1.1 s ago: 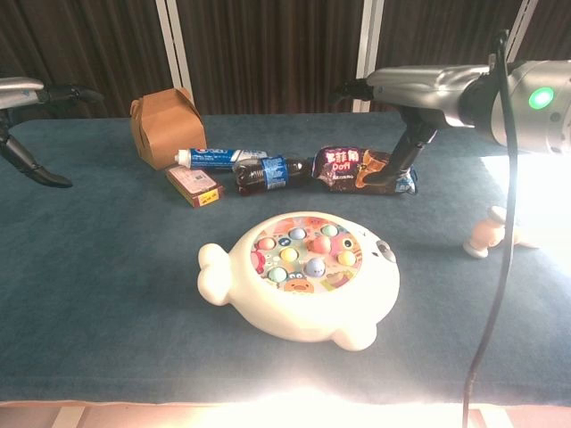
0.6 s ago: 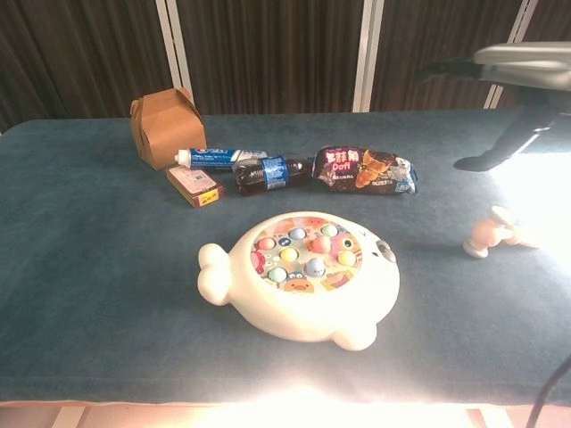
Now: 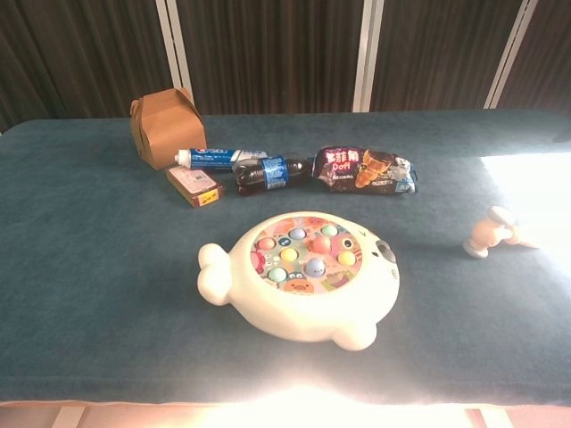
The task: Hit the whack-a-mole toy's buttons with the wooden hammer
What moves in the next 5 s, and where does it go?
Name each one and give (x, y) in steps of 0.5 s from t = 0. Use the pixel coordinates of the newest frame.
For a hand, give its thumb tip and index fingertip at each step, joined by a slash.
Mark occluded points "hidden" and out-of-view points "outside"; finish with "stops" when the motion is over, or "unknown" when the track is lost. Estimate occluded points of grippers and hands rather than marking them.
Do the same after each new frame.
wooden toy hammer: (498, 233) (498, 233) (498, 233) (498, 233) (498, 232) (495, 231) (491, 226) (481, 209) (436, 156) (368, 170) (339, 218)
right robot hand: outside (544, 229)/(516, 201) (522, 236)/(501, 212) (511, 241)/(492, 214) (509, 240)/(492, 214) (504, 238)/(493, 212) (497, 235)/(493, 211) (488, 218)/(488, 202) (442, 166)/(441, 146) (371, 178)/(364, 157) (348, 224)/(334, 203)

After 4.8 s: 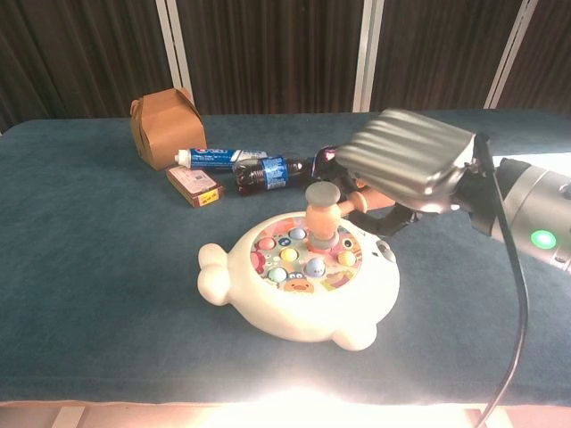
wooden toy hammer: (342, 210) (335, 230) (335, 232) (338, 208) (342, 210) (411, 182) (456, 208) (463, 224) (468, 226) stops
right robot hand: (350, 216)/(335, 194) (345, 235)/(332, 216) (344, 237)/(332, 218) (346, 215)/(333, 195) (350, 217)/(338, 198) (415, 190)/(414, 170) (458, 217)/(457, 198) (465, 233)/(464, 213) stops

